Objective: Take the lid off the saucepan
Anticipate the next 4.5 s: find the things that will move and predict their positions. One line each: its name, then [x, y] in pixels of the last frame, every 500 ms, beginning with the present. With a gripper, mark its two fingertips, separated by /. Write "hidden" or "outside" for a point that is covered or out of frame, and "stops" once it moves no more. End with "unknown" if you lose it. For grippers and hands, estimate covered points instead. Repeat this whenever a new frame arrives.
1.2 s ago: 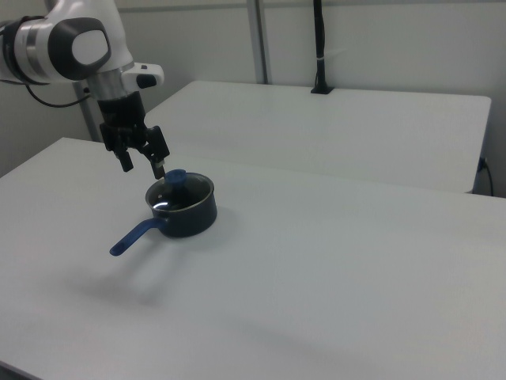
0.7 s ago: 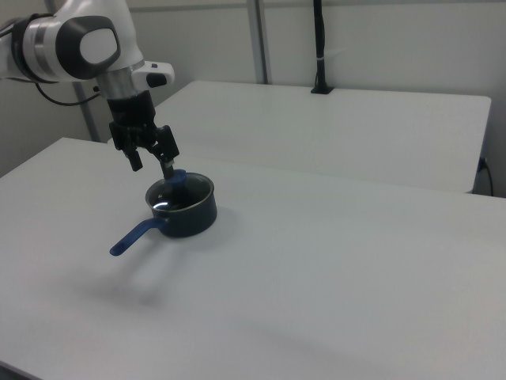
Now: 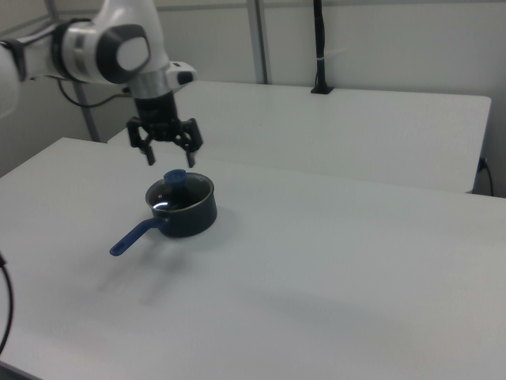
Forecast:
glass lid with blue knob: [179, 190] [179, 190] [179, 190] [180, 188] [181, 184] [190, 186] [223, 208] [242, 240] [250, 253] [250, 253]
gripper: [192, 166]/[156, 164] [203, 167]/[168, 170] [195, 173]/[160, 180] [189, 178]/[159, 184] [187, 178]/[164, 183] [196, 165]/[173, 170] [235, 197]/[210, 198] [256, 239]/[231, 240] [266, 233]/[231, 231] [205, 182]/[175, 176]

